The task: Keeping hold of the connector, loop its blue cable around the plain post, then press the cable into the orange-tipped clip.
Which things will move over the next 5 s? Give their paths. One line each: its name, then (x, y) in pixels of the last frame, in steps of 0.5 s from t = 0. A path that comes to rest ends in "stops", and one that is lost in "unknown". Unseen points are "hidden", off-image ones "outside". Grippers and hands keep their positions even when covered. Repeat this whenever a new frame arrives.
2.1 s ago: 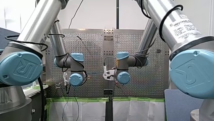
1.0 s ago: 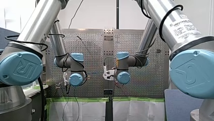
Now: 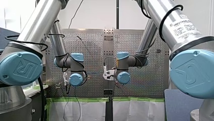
blue cable with connector: (77, 91) (77, 91) (77, 91) (77, 91) (77, 91) (76, 93) (75, 92) (77, 89) (76, 83) (78, 78) (76, 72)
robot's left gripper: (84, 74) (84, 74) (84, 74) (84, 74) (83, 73) (81, 76) (82, 73) (80, 67) (80, 56) (79, 43) (74, 30)
robot's right gripper: (115, 71) (115, 71) (115, 71) (115, 71) (115, 73) (118, 90) (117, 88) (112, 76) (111, 59) (112, 43) (111, 30)

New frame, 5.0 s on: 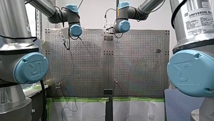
blue cable with connector: (76, 72) (73, 70) (72, 70) (71, 69) (71, 69) (72, 72) (73, 74) (74, 75) (74, 75) (74, 75) (76, 75)
robot's left gripper: (74, 30) (73, 32) (70, 31) (71, 32) (70, 26) (71, 35) (72, 42) (73, 42) (73, 46) (74, 50) (74, 50)
robot's right gripper: (111, 30) (109, 32) (108, 32) (108, 26) (107, 31) (107, 36) (107, 43) (107, 46) (105, 53) (105, 68) (107, 78)

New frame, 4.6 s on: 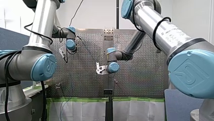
blue cable with connector: (74, 75) (76, 75) (78, 74) (79, 73) (79, 73) (80, 72) (80, 72) (81, 72) (82, 71) (82, 70) (81, 69)
robot's right gripper: (106, 71) (108, 80) (110, 88) (116, 98) (125, 113) outside (131, 116) (129, 107) (130, 99) (128, 87) (127, 78)

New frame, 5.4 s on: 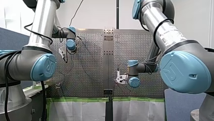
robot's left gripper: (73, 50) (73, 50) (72, 51) (68, 51) (69, 49) (72, 49) (72, 46) (70, 45) (73, 44) (72, 42) (70, 33)
robot's right gripper: (127, 76) (128, 82) stops

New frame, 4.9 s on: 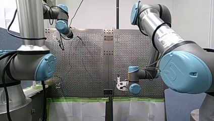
robot's left gripper: (71, 35) (71, 24) (74, 26) (73, 33) (73, 34) (72, 34) (76, 34) (82, 38) (86, 43) (85, 43) (85, 45)

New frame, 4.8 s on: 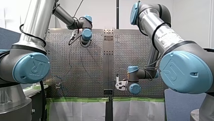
robot's left gripper: (85, 42) (83, 48) (82, 51) (79, 52) (80, 53) (81, 57) (81, 52) (79, 50) (80, 51) (80, 52) (81, 58)

